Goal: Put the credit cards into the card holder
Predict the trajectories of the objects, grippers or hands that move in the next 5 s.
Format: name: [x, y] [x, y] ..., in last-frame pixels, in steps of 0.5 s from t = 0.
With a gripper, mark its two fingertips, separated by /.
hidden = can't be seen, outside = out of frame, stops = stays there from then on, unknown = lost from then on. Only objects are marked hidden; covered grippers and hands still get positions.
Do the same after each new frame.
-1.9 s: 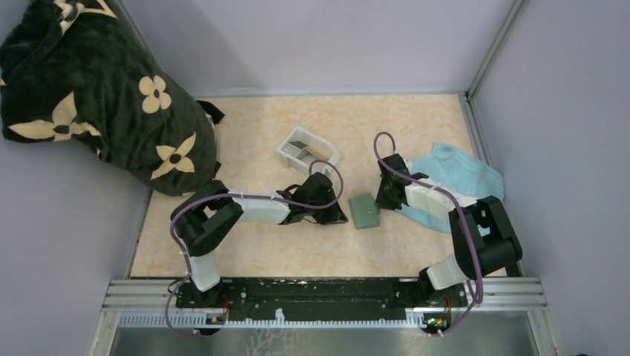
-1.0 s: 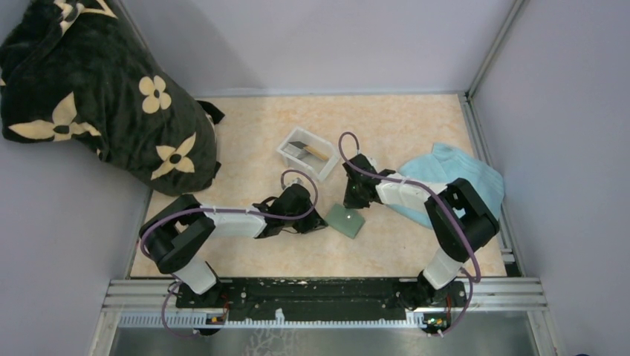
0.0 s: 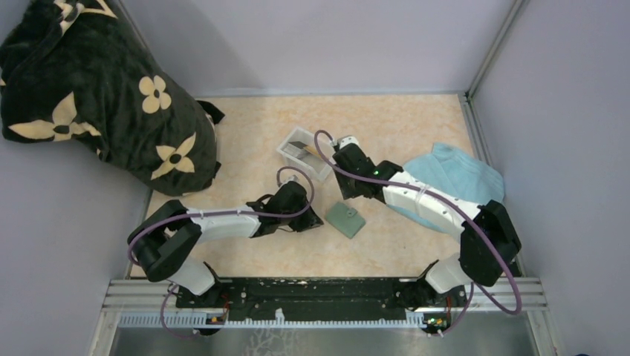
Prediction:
robot's left gripper: [321, 224]/[323, 223] [333, 236]/[335, 235] [336, 234]/[337, 233] [332, 226]/[333, 224] [331, 221]/[333, 219] stops
robot's right gripper: [346, 190]/[357, 186] [346, 210]/[355, 203] [348, 217]/[358, 210] [350, 215]/[359, 208] [350, 207]/[357, 202] [354, 204]/[359, 200] [347, 203]/[355, 197] [348, 209]/[356, 202] [353, 207]/[357, 204] stops

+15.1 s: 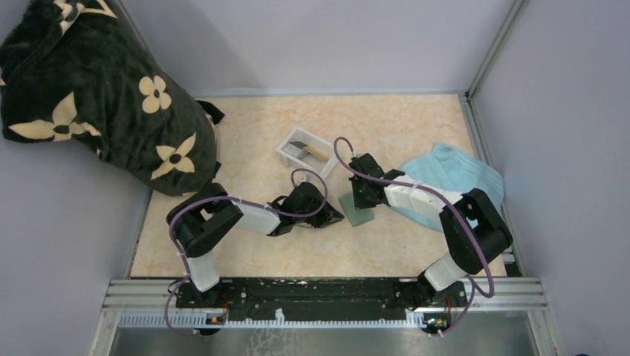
robot's left gripper: [341, 219]/[342, 217] [338, 214]/[340, 213] [340, 203]/[343, 202] stops
robot's right gripper: [359, 205]/[359, 205] [356, 204]/[356, 204] [351, 203]/[355, 204] [349, 198]/[356, 198] [359, 189]/[367, 190] [364, 200]/[373, 202] [364, 196]/[375, 201] [362, 193]/[372, 198] [362, 197]/[371, 202] stops

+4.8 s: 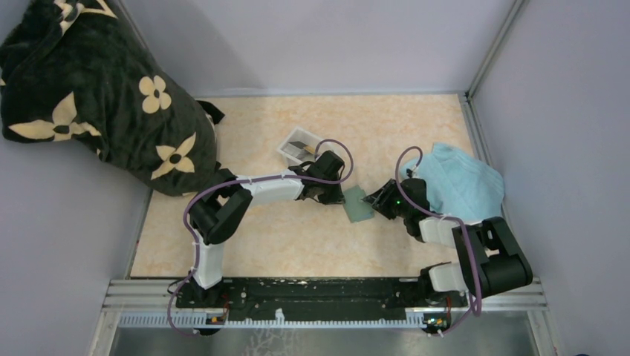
robot's left gripper: [341, 201]/[343, 201] [341, 201]/[344, 201] [341, 201]/[343, 200] [340, 200]/[343, 200] [339, 200]/[342, 199] [338, 196]/[340, 196] [340, 185]/[342, 185] stops
robot's right gripper: [365, 199]/[371, 204] [365, 198]/[370, 203] [362, 196]/[368, 200] [360, 196]/[366, 200] [356, 192]/[362, 196] [355, 197]/[362, 200] [355, 198]/[361, 202] [354, 196]/[362, 202] [361, 192]/[368, 200] [360, 190]/[367, 199] [355, 188]/[362, 196]

